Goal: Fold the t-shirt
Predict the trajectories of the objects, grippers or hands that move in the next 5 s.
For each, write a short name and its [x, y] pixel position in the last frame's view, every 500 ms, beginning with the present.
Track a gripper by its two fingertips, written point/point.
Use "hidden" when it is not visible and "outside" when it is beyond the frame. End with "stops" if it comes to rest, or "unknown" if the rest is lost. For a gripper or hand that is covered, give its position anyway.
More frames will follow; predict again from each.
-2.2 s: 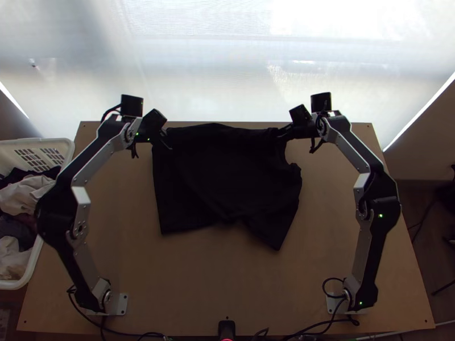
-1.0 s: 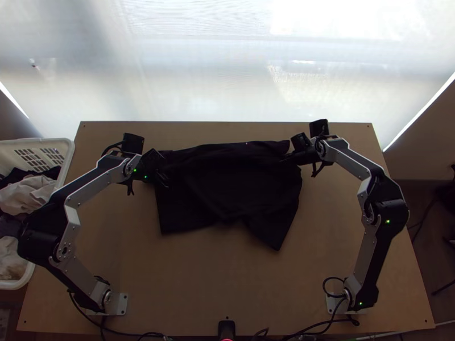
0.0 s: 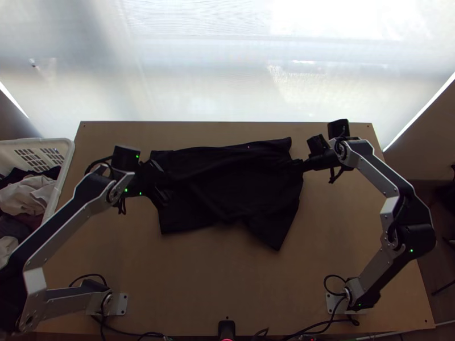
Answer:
black t-shirt: [226, 189] [226, 189] [226, 189] [226, 189] [226, 189] [226, 188] [226, 192] [225, 200] [225, 212] [225, 208] [226, 201]
robot's left gripper: [159, 177]/[174, 196] [166, 200]/[178, 224] [172, 213]/[178, 237] [169, 216]/[173, 239] [167, 212]/[171, 232] [167, 220]/[167, 223] [162, 222]/[162, 222] [151, 235]/[151, 235] [138, 247]/[138, 247] [144, 223]/[144, 223] [146, 195]/[146, 195]
robot's right gripper: [283, 169]/[301, 164] [282, 208]/[298, 191] [293, 225]/[307, 202] [294, 226]/[308, 203] [285, 220]/[297, 198] [279, 209]/[287, 195] [279, 208]/[280, 208] [285, 224]/[285, 223] [292, 240]/[292, 240] [289, 217]/[289, 216] [287, 191]/[288, 191]

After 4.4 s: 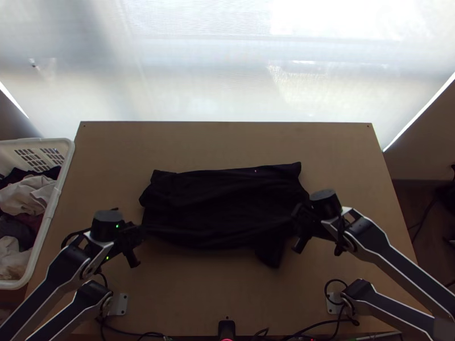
black t-shirt: [225, 210] [226, 202] [226, 195] [226, 192] stops
robot's left gripper: [142, 230]/[142, 230] [146, 197]/[146, 197] [145, 199]/[145, 199] [145, 195]/[145, 195] [151, 190]/[153, 193] [141, 177]/[156, 195] [117, 166]/[135, 183] [111, 173]/[131, 191] [130, 183]/[148, 203] [159, 196]/[171, 218] [165, 209]/[172, 232]
robot's right gripper: [289, 223]/[290, 223] [286, 196]/[287, 196] [294, 177]/[294, 177] [289, 175]/[289, 174] [285, 179]/[288, 176] [280, 183]/[297, 171] [293, 169]/[312, 157] [294, 172]/[315, 157] [278, 173]/[282, 168] [267, 177]/[267, 177] [265, 181]/[265, 181]

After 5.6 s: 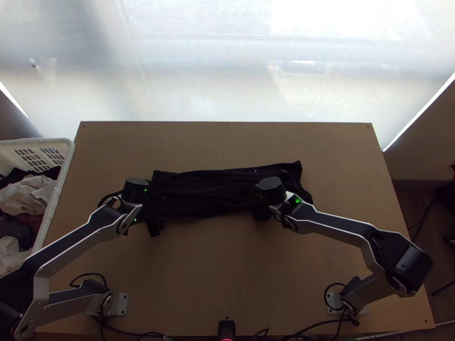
black t-shirt: [227, 192] [227, 192] [227, 192] [227, 192] [226, 192] [220, 194] [216, 195] [228, 195] [245, 193] [256, 192] [259, 193]
robot's left gripper: [160, 195]/[166, 218] [162, 199]/[167, 222] [168, 199]/[172, 222] [168, 199]/[172, 219] [167, 207]/[168, 211] [157, 206]/[157, 206] [158, 200]/[158, 201] [181, 192]/[181, 193] [220, 186]/[220, 186] [254, 177]/[254, 178] [281, 189]/[280, 190]
robot's right gripper: [263, 183]/[263, 183] [263, 184]/[263, 184] [265, 182]/[265, 182] [265, 182]/[265, 182] [264, 183]/[264, 183] [256, 188]/[256, 188] [245, 192]/[245, 192] [267, 174]/[267, 174] [298, 175]/[298, 175] [317, 180]/[317, 180] [328, 182]/[328, 182]

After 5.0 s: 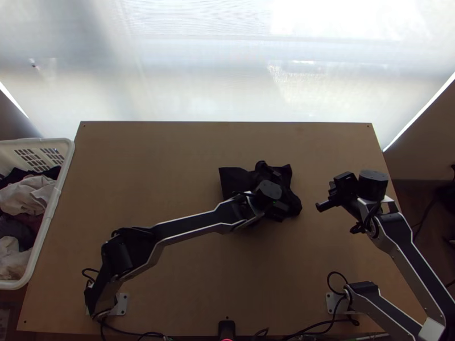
robot's left gripper: [281, 189]/[280, 190] [286, 199]/[284, 202] [286, 193]/[274, 210] [278, 191]/[265, 209] [276, 180]/[264, 201] [250, 163]/[248, 189] [225, 177]/[226, 177] [226, 190]/[226, 190] [237, 187]/[237, 187] [233, 194]/[233, 194] [227, 197]/[227, 197]
robot's right gripper: [328, 182]/[328, 182] [335, 185]/[335, 185] [335, 189]/[335, 189] [336, 193]/[336, 193] [334, 195]/[334, 195] [324, 192]/[324, 192] [288, 186]/[288, 186] [239, 190]/[239, 190] [233, 194]/[233, 194] [240, 194]/[240, 194] [266, 190]/[266, 190]

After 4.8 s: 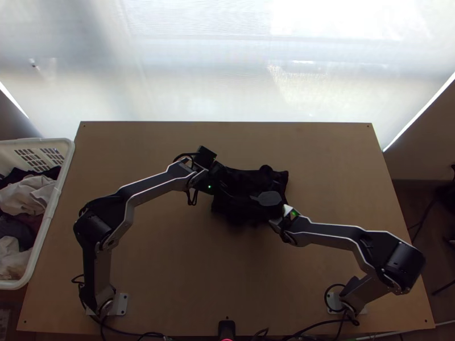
robot's left gripper: [229, 197]/[229, 197] [226, 196]/[226, 196] [225, 183]/[225, 183] [224, 181]/[224, 181] [225, 187]/[225, 187] [220, 184]/[220, 184] [215, 174]/[215, 174] [193, 160]/[208, 169] [148, 152]/[167, 163] [125, 158]/[146, 168] [120, 158]/[141, 169]
robot's right gripper: [251, 192]/[251, 192] [287, 194]/[287, 194] [298, 186]/[298, 186] [261, 171]/[261, 171] [241, 182]/[241, 182] [239, 203]/[239, 203] [246, 208]/[246, 208] [240, 215]/[249, 198] [215, 224]/[228, 201] [201, 225]/[212, 203] [207, 215]/[218, 194]

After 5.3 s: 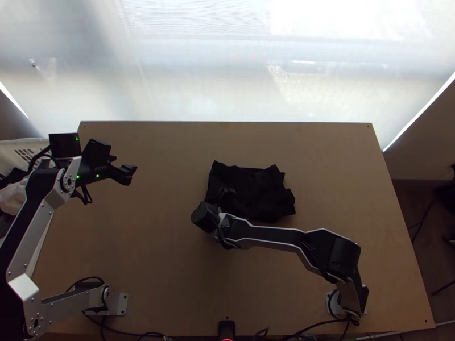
black t-shirt: [248, 193] [248, 193] [247, 185] [242, 158] [248, 129] [264, 129] [280, 129] [298, 130] [320, 136] [338, 141] [343, 143]
robot's left gripper: [117, 159]/[138, 170] [107, 160]/[129, 170] [100, 157]/[122, 167] [95, 158]/[118, 166] [92, 165]/[117, 173] [87, 172]/[113, 178] [87, 176]/[112, 182] [88, 173]/[114, 178] [92, 175]/[118, 181] [95, 174]/[120, 180] [97, 176]/[122, 182]
robot's right gripper: [211, 207]/[221, 189] [215, 198]/[217, 192] [217, 188]/[218, 186] [221, 136]/[222, 134] [239, 100]/[241, 98] [242, 92]/[244, 90] [281, 98]/[284, 97] [319, 104]/[321, 103] [349, 119]/[351, 118] [366, 132]/[369, 131] [365, 149]/[389, 145]

